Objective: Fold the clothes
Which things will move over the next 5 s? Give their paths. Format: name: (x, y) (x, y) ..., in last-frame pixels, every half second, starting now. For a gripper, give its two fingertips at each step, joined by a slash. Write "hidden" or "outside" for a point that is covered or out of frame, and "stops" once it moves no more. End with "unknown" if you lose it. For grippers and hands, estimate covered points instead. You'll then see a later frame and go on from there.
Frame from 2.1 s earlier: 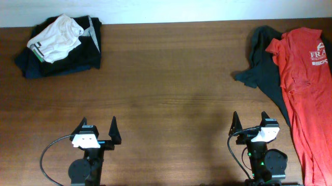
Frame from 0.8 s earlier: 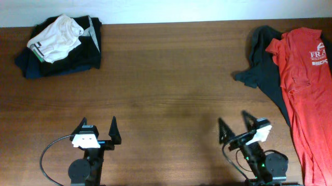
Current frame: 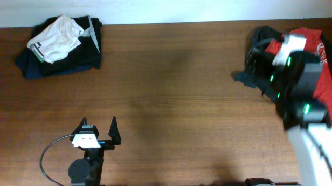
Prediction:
red t-shirt: (310, 98) (310, 98) (310, 98) (262, 99) (210, 101) (209, 101) (209, 101) (209, 101) (208, 101) (168, 104) (146, 104)
robot's left gripper: (86, 118)/(113, 117) (86, 118)/(113, 117) (86, 118)/(113, 117) (86, 118)/(113, 117) (86, 118)/(113, 117) (94, 115)/(121, 118) (107, 101)/(133, 112) (116, 97)/(137, 97) (128, 108)/(136, 108) (68, 113)/(68, 113) (61, 119)/(77, 101)
robot's right gripper: (253, 48)/(284, 52) (293, 73)/(317, 81) (293, 85)/(293, 85) (295, 40)/(296, 40) (133, 90)/(156, 71) (197, 83)/(228, 78) (214, 95)/(248, 90) (213, 97)/(246, 93) (208, 94)/(240, 91) (207, 94)/(239, 90) (199, 114)/(225, 110)

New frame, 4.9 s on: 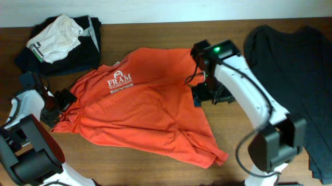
red t-shirt: (146, 104) (146, 104) (158, 88) (161, 84) (161, 84) (161, 84) (161, 84) (161, 84) (161, 84) (165, 81) (159, 81)
robot's left gripper: (60, 120)/(76, 102) (61, 119)/(77, 101) (62, 120)/(77, 102) (68, 117)/(84, 99) (68, 117)/(84, 100) (68, 117)/(84, 100) (76, 121)/(94, 105) (98, 116)/(122, 112) (112, 120)/(116, 120) (97, 106)/(97, 106) (72, 97)/(72, 97)
robot's right gripper: (202, 108)/(228, 104) (196, 121)/(210, 119) (217, 48)/(226, 48) (229, 79)/(253, 84) (232, 96)/(234, 96) (217, 80)/(240, 84) (231, 92)/(253, 99) (229, 90)/(250, 97) (228, 90)/(249, 98) (229, 91)/(247, 98) (180, 115)/(199, 110)

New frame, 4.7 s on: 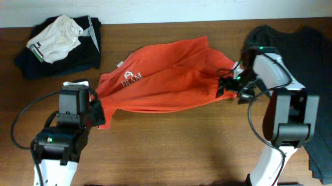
red t-shirt: (166, 80) (154, 82) (142, 86) (128, 93) (132, 95) (133, 95) (134, 95) (134, 95) (134, 95) (141, 90) (148, 85)
robot's left gripper: (90, 107)/(90, 107) (67, 92)/(67, 92) (41, 80)/(41, 80) (37, 91)/(37, 91) (73, 87)/(73, 87) (75, 87)/(75, 87) (75, 87)/(75, 87) (75, 87)/(75, 87) (75, 88)/(75, 88) (54, 92)/(54, 92) (58, 85)/(58, 85)
robot's right gripper: (217, 97)/(238, 103) (153, 119)/(172, 111) (124, 121)/(144, 108) (155, 89)/(155, 89) (195, 76)/(219, 76) (181, 87)/(192, 82) (198, 69)/(220, 64) (179, 84)/(192, 78) (191, 83)/(192, 83) (224, 57)/(224, 57) (253, 57)/(253, 57)

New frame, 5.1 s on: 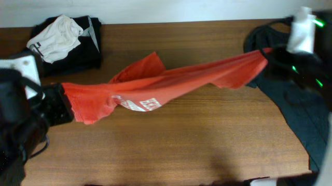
red t-shirt: (160, 83) (173, 42) (175, 34) (163, 76) (153, 106) (147, 111) (147, 111) (149, 112) (160, 113) (174, 112) (174, 112)
robot's left gripper: (59, 88)/(59, 88) (102, 11)/(102, 11) (80, 30)/(80, 30) (69, 85)/(69, 85) (74, 127)/(84, 125) (73, 113)/(104, 106) (73, 111)/(104, 104) (75, 110)/(101, 104) (95, 127)/(121, 121) (126, 158)/(151, 158) (136, 175)/(149, 174)
robot's right gripper: (270, 56)/(270, 57) (240, 11)/(240, 11) (254, 38)/(254, 38) (263, 86)/(263, 86) (257, 130)/(264, 132) (193, 140)/(210, 141) (184, 155)/(197, 156) (221, 150)/(221, 150) (274, 125)/(274, 125) (281, 122)/(282, 122) (281, 123)/(281, 123)

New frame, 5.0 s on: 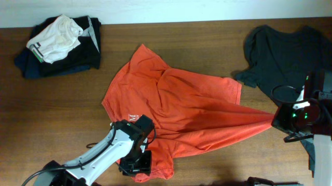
red t-shirt: (174, 112) (175, 108) (176, 108) (176, 108) (197, 5) (169, 62) (166, 74) (163, 85) (161, 95) stops
robot's left gripper: (136, 175)/(149, 174) (134, 166)/(134, 166) (53, 94)/(53, 94) (96, 20)/(96, 20) outside (79, 44)/(79, 44) (74, 88)/(74, 88) (66, 113)/(91, 108) (83, 121)/(104, 115) stops
robot's right gripper: (281, 123)/(281, 123) (279, 123)/(279, 123) (289, 95)/(289, 95) (267, 31)/(267, 31) outside (260, 58)/(260, 58) (270, 109)/(270, 109) (233, 122)/(248, 127) (222, 132)/(233, 137) (224, 135)/(225, 135) (223, 136)/(227, 138)

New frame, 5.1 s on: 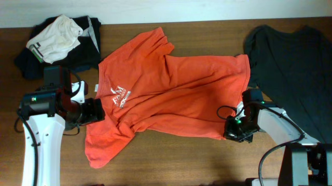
red t-shirt: (161, 95) (161, 95) (161, 95) (161, 95) (161, 95) (162, 97) (164, 99) (165, 99) (166, 97) (167, 91) (168, 84)
robot's left gripper: (83, 120)/(104, 114) (83, 120)/(104, 114) (83, 120)/(104, 114) (83, 120)/(104, 114) (83, 120)/(104, 114) (83, 121)/(104, 115) (103, 136)/(122, 130) (97, 145)/(116, 138) (107, 147)/(107, 147) (95, 122)/(95, 122) (91, 98)/(91, 98)
robot's right gripper: (224, 136)/(226, 137) (228, 131)/(228, 131) (226, 130)/(231, 132) (219, 131)/(227, 133) (224, 135)/(224, 135) (236, 138)/(236, 138) (261, 130)/(261, 130) (260, 130)/(260, 130) (259, 130)/(260, 130) (260, 127)/(260, 127) (259, 116)/(259, 116)

